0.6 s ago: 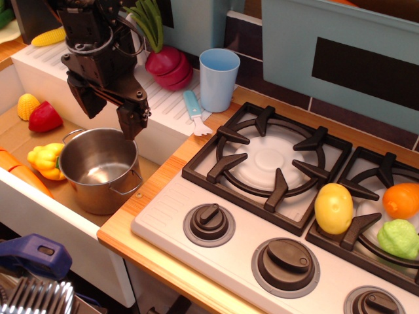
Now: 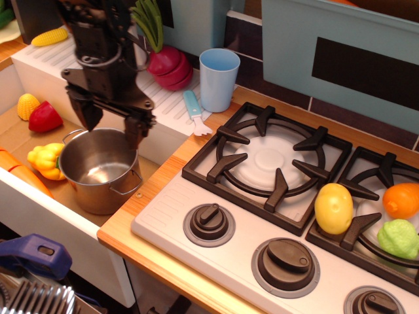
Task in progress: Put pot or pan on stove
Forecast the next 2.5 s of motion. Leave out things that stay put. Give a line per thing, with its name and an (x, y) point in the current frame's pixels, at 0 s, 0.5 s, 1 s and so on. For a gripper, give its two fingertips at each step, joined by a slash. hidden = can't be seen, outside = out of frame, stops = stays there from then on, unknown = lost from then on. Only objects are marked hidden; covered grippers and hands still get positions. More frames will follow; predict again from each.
steel pot: (101, 171) (101, 171) (101, 171) (101, 170) (102, 164) (103, 130)
black robot gripper: (90, 131)/(134, 148) (103, 147)/(147, 158) (106, 164)/(146, 172) (119, 168)/(149, 173) (130, 173)/(137, 176) (134, 143)/(141, 145)

